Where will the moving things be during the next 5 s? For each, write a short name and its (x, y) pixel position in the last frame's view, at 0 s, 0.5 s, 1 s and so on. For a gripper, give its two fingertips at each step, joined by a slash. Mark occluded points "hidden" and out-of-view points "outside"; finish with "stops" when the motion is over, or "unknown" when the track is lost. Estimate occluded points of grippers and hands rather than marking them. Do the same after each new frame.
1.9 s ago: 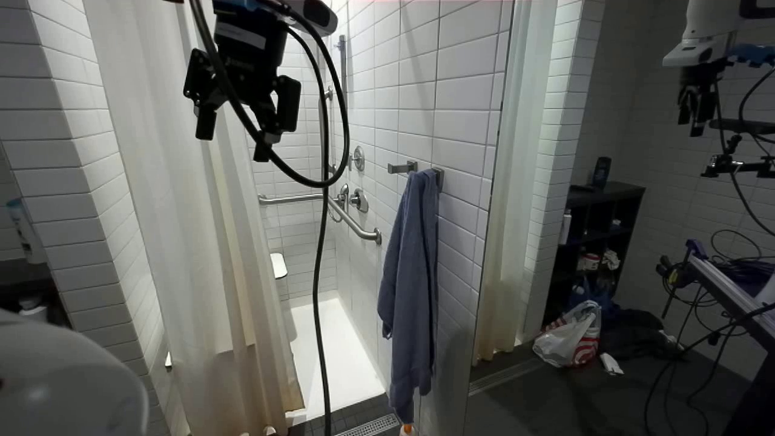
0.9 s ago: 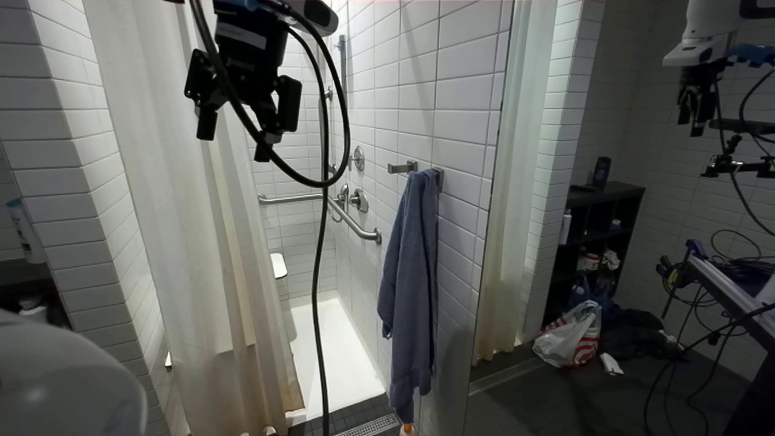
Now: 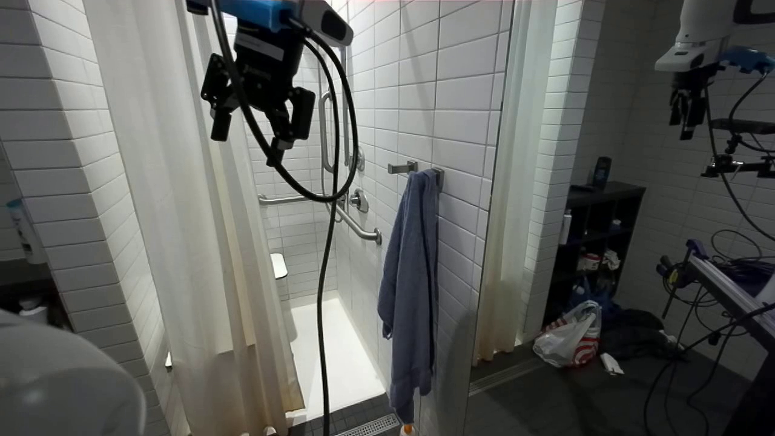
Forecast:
gripper: (272, 167)/(222, 143) (315, 174)/(269, 148) (322, 143)/(276, 122) (302, 102)/(258, 85) (270, 102)/(227, 78) (278, 84)/(237, 59) (285, 28)/outside (328, 11)/outside (342, 15)/outside (342, 14)/outside (365, 9)/outside

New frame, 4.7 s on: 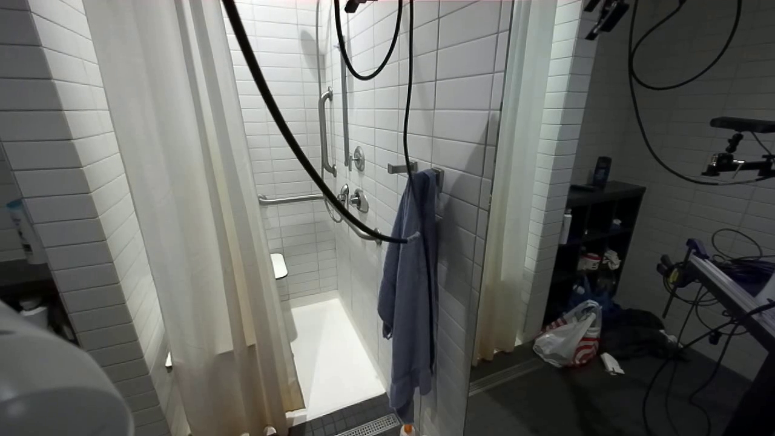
gripper: (346, 13)/outside (391, 7)/outside (422, 17)/outside (433, 30)/outside (450, 60)/(446, 25) (452, 68)/(446, 35) (471, 122)/(456, 102) (482, 141)/(464, 127) (490, 151)/(470, 142) (502, 181)/(481, 186) (510, 180)/(488, 189)

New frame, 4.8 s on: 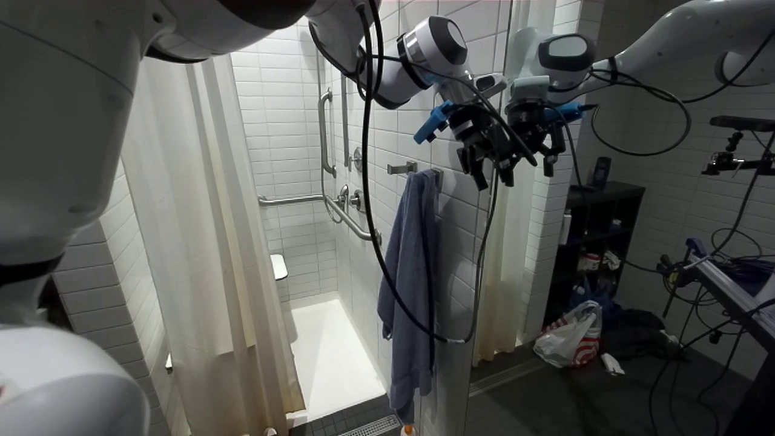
gripper: (510, 180)/(488, 189) (509, 179)/(486, 189) (478, 162)/(458, 179) (477, 162)/(457, 179) (476, 162)/(456, 179) (476, 163)/(456, 180) (473, 162)/(453, 179) (457, 142)/(440, 166) (442, 133)/(429, 159) (450, 137)/(435, 165) (450, 140)/(434, 170)

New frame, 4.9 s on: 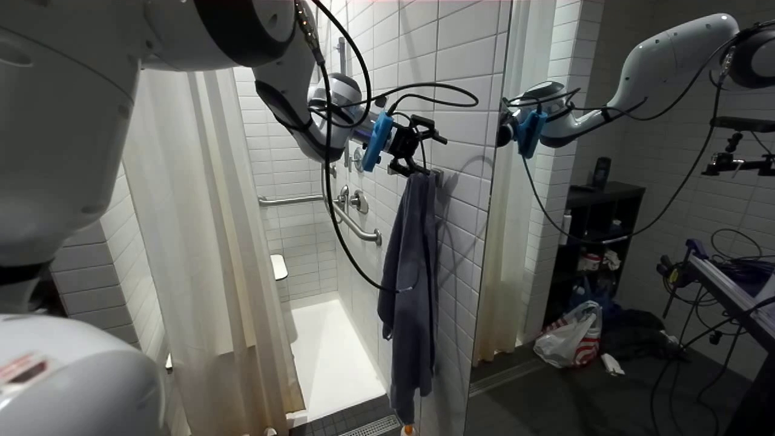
gripper: (451, 140)/(435, 170) (447, 146)/(435, 179) (455, 138)/(449, 173) (455, 131)/(451, 167) (452, 132)/(449, 166) (452, 143)/(450, 168) (454, 150)/(454, 165) (435, 157)/(435, 170) (432, 161)/(433, 173) (431, 163)/(431, 173) (435, 161)/(436, 165)

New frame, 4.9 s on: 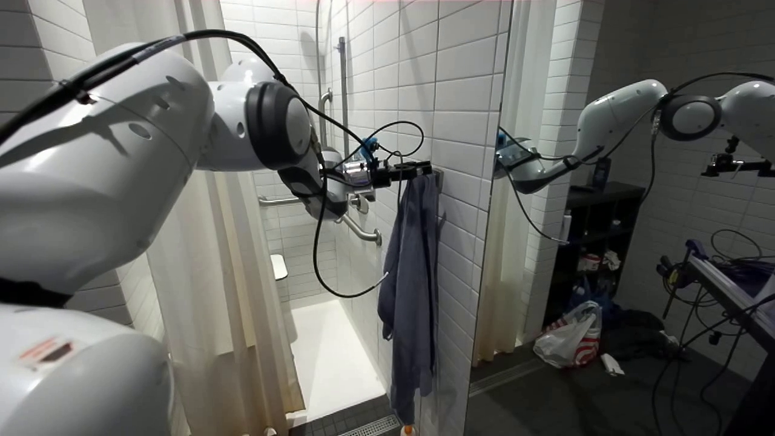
gripper: (435, 161)/(436, 166) (436, 160)/(437, 162) (421, 166)/(428, 167) (421, 167)/(428, 168) (422, 175)/(426, 177) (420, 178)/(421, 182) (421, 173)/(421, 176) (418, 171)/(417, 175) (417, 171)/(416, 176) (412, 170)/(411, 175) (384, 160)/(383, 169)

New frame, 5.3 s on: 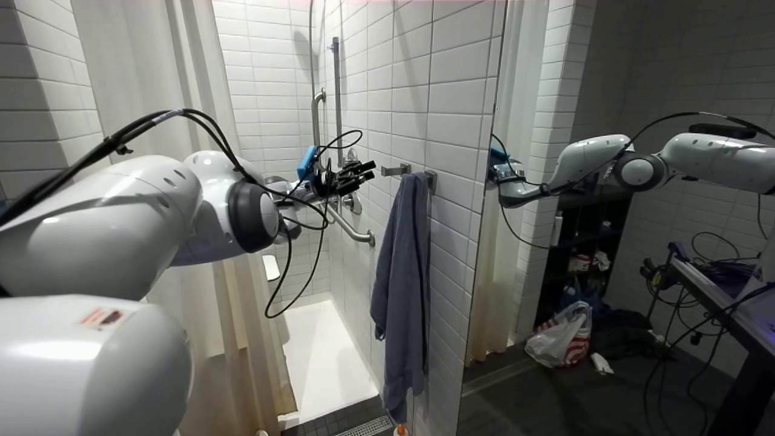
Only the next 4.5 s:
gripper: (376, 159)/(374, 169) (381, 159)/(379, 169) (381, 159)/(379, 169) (379, 158)/(377, 173) (377, 158)/(375, 177) (383, 162)/(382, 185) (401, 167)/(398, 191) stops

